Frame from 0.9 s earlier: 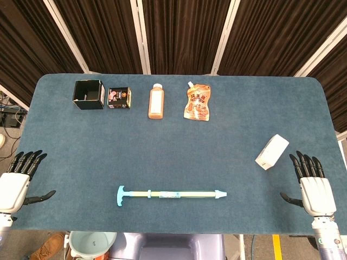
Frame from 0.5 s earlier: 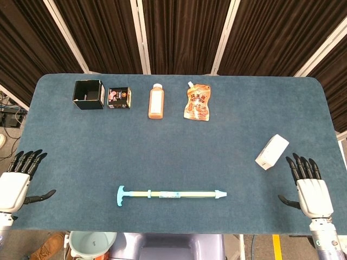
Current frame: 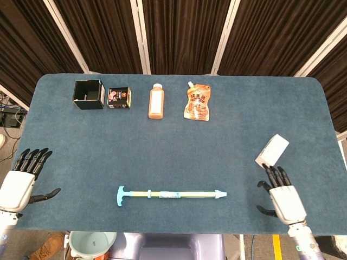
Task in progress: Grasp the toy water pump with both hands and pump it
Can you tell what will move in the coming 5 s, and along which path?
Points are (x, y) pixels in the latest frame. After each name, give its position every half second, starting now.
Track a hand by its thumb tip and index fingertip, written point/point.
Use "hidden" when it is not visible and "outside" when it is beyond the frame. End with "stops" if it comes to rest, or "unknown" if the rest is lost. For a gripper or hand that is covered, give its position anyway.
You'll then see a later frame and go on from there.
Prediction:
blue and yellow toy water pump: (171, 195) (171, 195) (171, 195) (171, 195) (167, 194) (166, 191) (162, 192) (159, 193) (160, 191) (162, 188) (168, 184)
left robot hand: (60, 189)/(52, 152) (60, 189)/(53, 152) (60, 188)/(51, 151) (60, 188)/(51, 151) (62, 188)/(54, 152) (74, 186)/(70, 162) (97, 185)/(95, 167) (120, 188)/(118, 173) (124, 191)/(122, 178) (126, 186)/(124, 176) (125, 182)/(123, 175)
right robot hand: (257, 206)/(258, 186) (235, 205)/(237, 192) (216, 205)/(218, 192) (205, 204)/(208, 191) (201, 202)/(203, 191) (200, 200)/(202, 190) (197, 202)/(198, 191) (194, 203)/(195, 192) (195, 202)/(196, 190) (197, 199)/(199, 189) (207, 192)/(210, 182)

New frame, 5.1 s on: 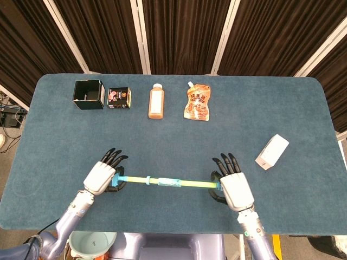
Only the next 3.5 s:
blue and yellow toy water pump: (170, 183) (170, 178) (173, 172) (176, 169) (174, 172) (168, 178) (168, 181) (171, 181)
left robot hand: (125, 181)/(123, 175) (112, 177)/(108, 170) (101, 174)/(96, 168) (92, 173)/(87, 167) (90, 172)/(85, 166) (88, 175)/(86, 169) (98, 175)/(99, 151) (100, 188)/(101, 153)
right robot hand: (209, 190)/(213, 180) (221, 185)/(225, 175) (238, 177)/(243, 167) (251, 173)/(257, 163) (250, 179)/(255, 169) (238, 188)/(242, 178) (235, 198)/(234, 169) (241, 211)/(237, 172)

